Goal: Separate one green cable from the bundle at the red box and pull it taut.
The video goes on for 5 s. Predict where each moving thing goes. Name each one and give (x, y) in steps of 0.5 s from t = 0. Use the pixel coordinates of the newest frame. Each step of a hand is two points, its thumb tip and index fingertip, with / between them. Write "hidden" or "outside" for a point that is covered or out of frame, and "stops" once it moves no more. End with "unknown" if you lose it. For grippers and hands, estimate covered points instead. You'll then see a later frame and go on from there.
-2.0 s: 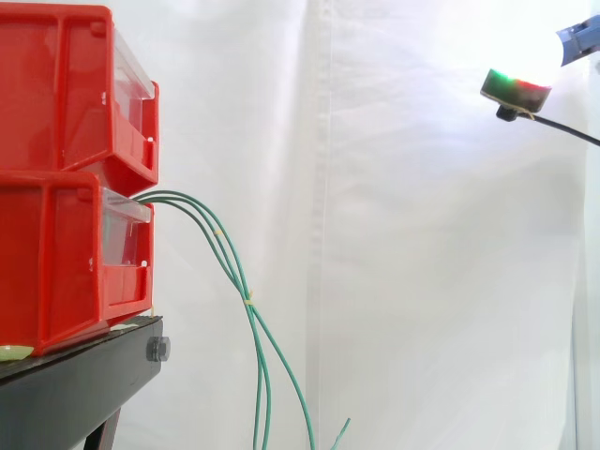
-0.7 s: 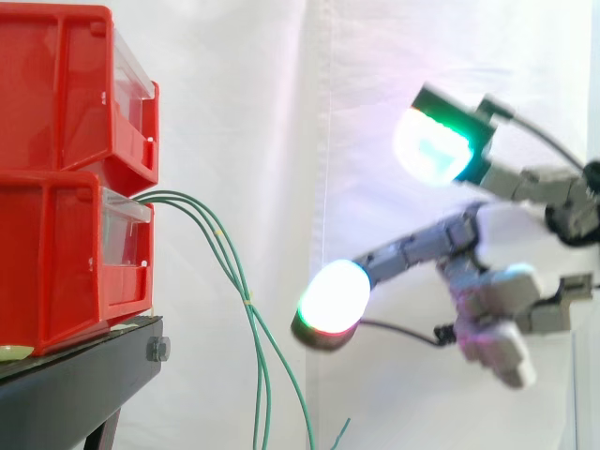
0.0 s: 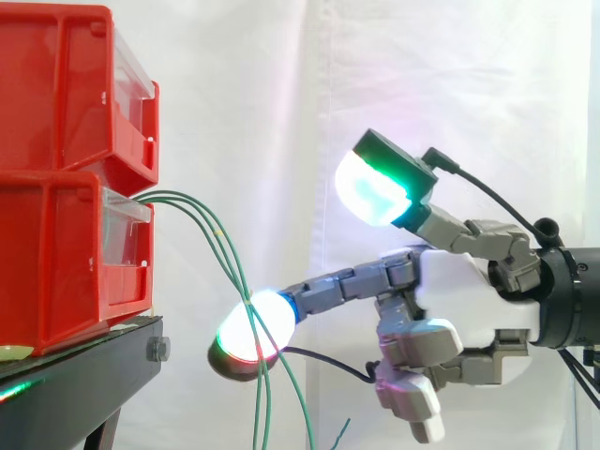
green cable with yellow tag: (251, 304) (251, 304) (253, 302) (259, 300) (263, 301) (266, 299) (276, 295) (284, 292) (289, 292) (293, 288) (294, 285)
green cable with yellow tag: (244, 289) (244, 289) (244, 289) (249, 287) (253, 285) (257, 284) (267, 282) (274, 279) (280, 277) (282, 274) (283, 272)
green cable with hooked end: (252, 321) (252, 321) (254, 321) (262, 321) (265, 319) (270, 316) (283, 312) (292, 309) (296, 311) (298, 305) (299, 300)
five-fingered robot hand with glowing fingertips: (354, 196)/(244, 320) (336, 181)/(214, 324) (329, 163)/(196, 323) (330, 153)/(194, 326) (330, 166)/(210, 356) (329, 167)/(218, 349) (324, 170)/(233, 325) (322, 196)/(255, 328) (326, 228)/(265, 341) (320, 235)/(267, 325) (314, 218)/(267, 311)

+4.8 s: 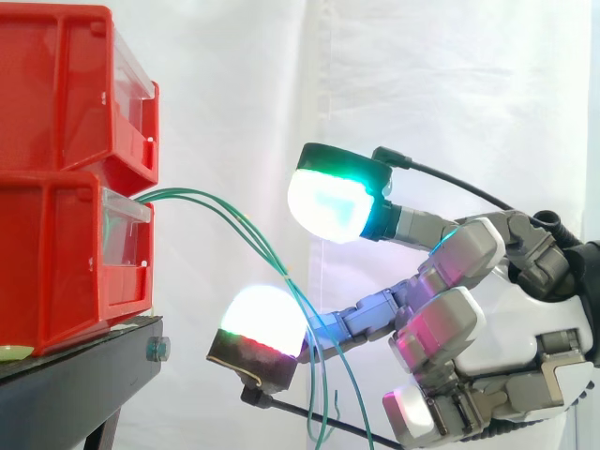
green cable with yellow tag: (293, 285) (294, 286) (303, 279) (312, 273) (312, 272) (308, 280) (307, 275) (312, 267) (322, 264) (336, 255) (333, 256)
green cable with yellow tag: (282, 272) (285, 272) (294, 265) (303, 258) (302, 257) (302, 268) (301, 265) (302, 257) (308, 252) (318, 243) (318, 246)
green cable with hooked end: (297, 299) (301, 301) (310, 296) (320, 291) (323, 289) (323, 296) (319, 296) (311, 287) (302, 277) (305, 268) (303, 269)
five-fingered robot hand with glowing fingertips: (311, 220)/(263, 307) (317, 216)/(272, 318) (319, 238)/(287, 300) (322, 261)/(302, 282) (322, 261)/(304, 281) (328, 277)/(311, 293) (326, 275)/(310, 290) (333, 237)/(309, 281) (344, 208)/(316, 275) (339, 248)/(334, 266) (340, 239)/(333, 268)

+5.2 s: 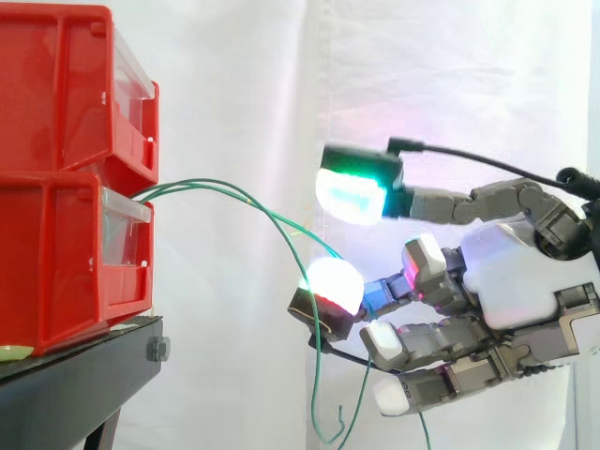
green cable with yellow tag: (336, 255) (343, 242) (345, 229) (353, 231) (357, 240) (371, 222) (381, 213) (387, 218) (397, 222) (398, 225) (398, 209)
green cable with yellow tag: (321, 244) (334, 228) (341, 218) (345, 224) (339, 220) (357, 211) (368, 208) (369, 215) (367, 225) (335, 238) (290, 247)
five-fingered robot hand with glowing fingertips: (341, 210)/(334, 270) (351, 209)/(337, 251) (346, 211)/(335, 235) (345, 213)/(338, 236) (350, 200)/(342, 251) (355, 199)/(351, 229) (359, 200)/(357, 218) (360, 206)/(361, 222) (363, 214)/(365, 227) (367, 207)/(363, 228) (373, 168)/(369, 214)

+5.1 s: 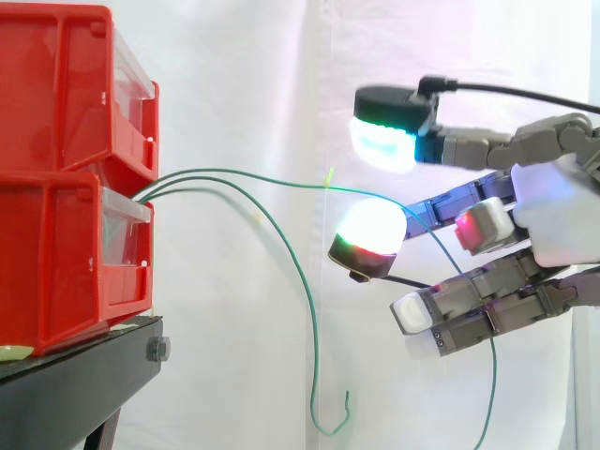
green cable with yellow tag: (398, 204) (399, 204) (399, 197) (390, 237) (329, 332) (316, 305) (353, 280) (358, 275) (374, 247) (418, 206) (403, 189)
green cable with yellow tag: (281, 248) (251, 279) (260, 279) (267, 279) (260, 288) stops
green cable with hooked end: (299, 267) (278, 281) (288, 281) (295, 277) (287, 276) (282, 273) (285, 278) (286, 278) (274, 274) (260, 276) (226, 280)
five-fingered robot hand with glowing fingertips: (374, 159)/(370, 210) (371, 193)/(370, 209) (371, 187)/(369, 203) (400, 231)/(397, 250) (477, 389)/(473, 403) (533, 410)/(531, 419) (569, 347)/(571, 370) (578, 341)/(582, 363) (552, 290)/(553, 313) (509, 211)/(505, 236) (537, 196)/(534, 222)

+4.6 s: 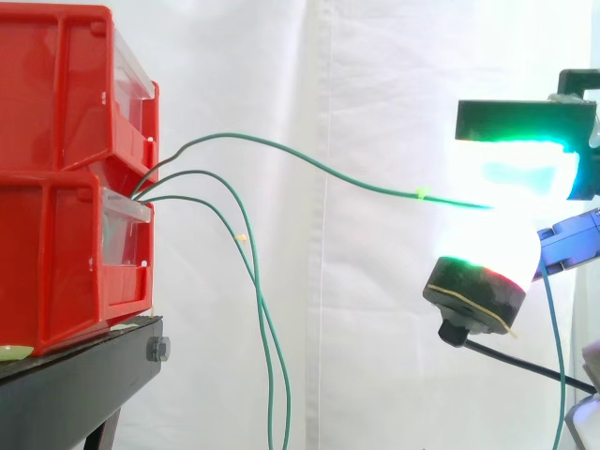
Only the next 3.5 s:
green cable with yellow tag: (427, 198) (397, 187) (367, 176) (360, 163) (356, 128) (350, 89) (348, 83) (347, 80)
green cable with hooked end: (257, 277) (218, 281) (178, 286) (168, 287) (173, 286) (176, 285) stops
five-fingered robot hand with glowing fingertips: (501, 195)/(496, 220) (546, 196)/(543, 222) (591, 197)/(591, 225) (598, 185)/(598, 212) (598, 144)/(598, 170) (598, 91)/(598, 116) (598, 81)/(598, 107) (598, 75)/(598, 101)

